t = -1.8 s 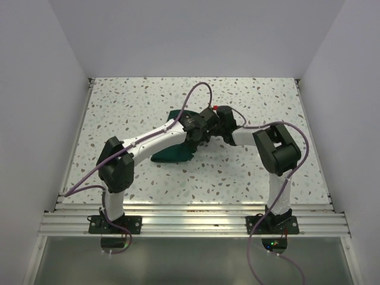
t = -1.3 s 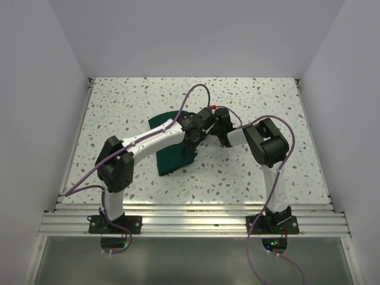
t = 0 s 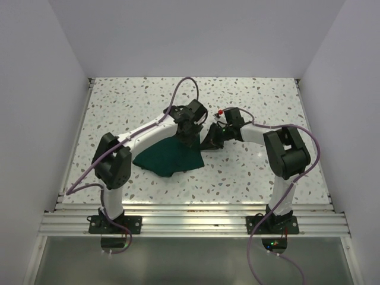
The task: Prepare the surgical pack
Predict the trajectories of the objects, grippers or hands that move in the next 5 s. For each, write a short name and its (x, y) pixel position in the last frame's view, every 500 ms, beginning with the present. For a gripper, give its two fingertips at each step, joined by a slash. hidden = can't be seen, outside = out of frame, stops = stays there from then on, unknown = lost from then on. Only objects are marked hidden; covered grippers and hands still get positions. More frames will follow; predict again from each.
robot's left gripper: (177, 138)/(187, 144) (175, 139)/(184, 146) (176, 142)/(182, 146) (179, 143)/(179, 143) (178, 141)/(179, 141) (183, 140)/(183, 140) (186, 139)/(187, 139) (185, 137)/(185, 137) (187, 137)/(187, 137) (178, 147)/(189, 153) (172, 153)/(181, 159)
robot's right gripper: (199, 148)/(200, 148) (201, 150)/(202, 150) (201, 150)/(201, 150) (192, 147)/(192, 147) (175, 145)/(175, 145) (178, 148)/(178, 148) (187, 143)/(187, 143) (176, 142)/(176, 142) (189, 144)/(189, 144) (205, 145)/(205, 145) (206, 152)/(206, 152)

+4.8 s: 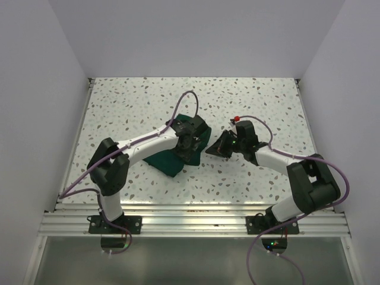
robot's left gripper: (174, 151)/(184, 158) (177, 155)/(178, 155) (183, 150)/(184, 150) (180, 149)/(180, 150) (184, 150)/(185, 150) (188, 149)/(188, 149) (187, 150)/(187, 150) (185, 153)/(185, 153) (175, 163)/(179, 166) (185, 147)/(195, 152) (191, 147)/(195, 149)
robot's right gripper: (206, 151)/(206, 151) (204, 152)/(204, 152) (186, 152)/(186, 152) (174, 149)/(174, 149) (195, 146)/(195, 146) (187, 146)/(187, 146) (191, 140)/(191, 140) (201, 142)/(202, 142) (213, 141)/(217, 143) (209, 143)/(215, 146) (211, 142)/(216, 146)

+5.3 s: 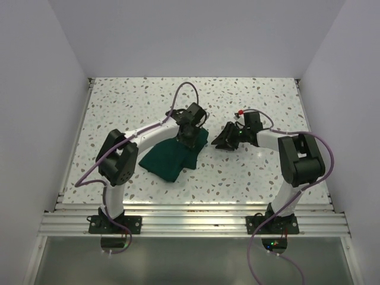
robot's left gripper: (189, 146)/(189, 146) (188, 144)/(188, 144) (188, 144)/(188, 144) (186, 141)/(186, 141) (184, 143)/(188, 145) (182, 147)/(189, 151) (184, 149)/(184, 149) (185, 149)/(185, 149) (184, 148)/(184, 148) (181, 146)/(181, 146) (184, 146)/(184, 146)
robot's right gripper: (212, 143)/(215, 147) (201, 145)/(205, 150) (198, 143)/(202, 147) (201, 145)/(201, 145) (202, 147)/(205, 148) (201, 147)/(204, 148) (205, 146)/(211, 149) (192, 154)/(192, 154) (178, 152)/(178, 152) (172, 152)/(172, 152) (174, 151)/(174, 151)

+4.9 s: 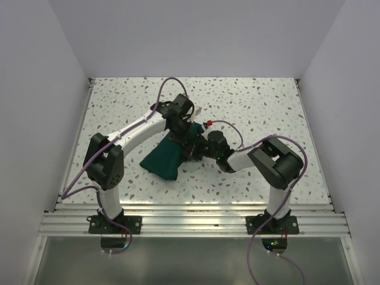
dark green surgical drape: (170, 148) (168, 149) (175, 155) (177, 156) (178, 156) (178, 157) (179, 156) stops
robot's left gripper: (187, 147)/(187, 147) (183, 146)/(183, 147) (187, 155)/(194, 157) (195, 154)/(200, 156) (192, 173)/(196, 175) (190, 174)/(194, 176) (182, 180)/(186, 181) (178, 170)/(183, 172) (166, 190)/(171, 190) (163, 181)/(168, 181) (157, 177)/(163, 177)
robot's right gripper: (177, 152)/(177, 152) (174, 152)/(175, 152) (194, 157)/(198, 159) (216, 147)/(218, 148) (206, 125)/(207, 126) (201, 149)/(201, 149) (205, 157)/(205, 157) (201, 141)/(202, 141) (197, 153)/(197, 154) (199, 156)/(199, 156) (195, 155)/(195, 155)

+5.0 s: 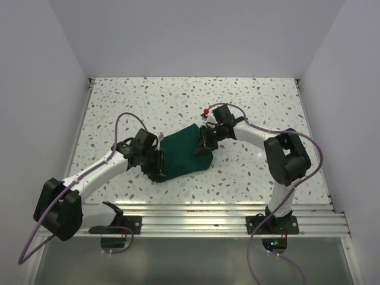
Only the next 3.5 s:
dark green surgical drape: (180, 154) (176, 154) (176, 153) (176, 154) (176, 154) (181, 146) (185, 140) (185, 139)
robot's left gripper: (159, 174)/(165, 174) (149, 181)/(154, 180) (152, 165)/(157, 164) (152, 171)/(156, 170) (155, 173)/(158, 172) (158, 164)/(162, 163) (159, 157)/(165, 156) (148, 148)/(165, 145)
robot's right gripper: (194, 154)/(195, 154) (204, 164)/(204, 164) (202, 154)/(203, 154) (184, 166)/(184, 166) (186, 175)/(186, 175) (191, 169)/(191, 169) (198, 154)/(199, 155) (202, 148)/(219, 148)

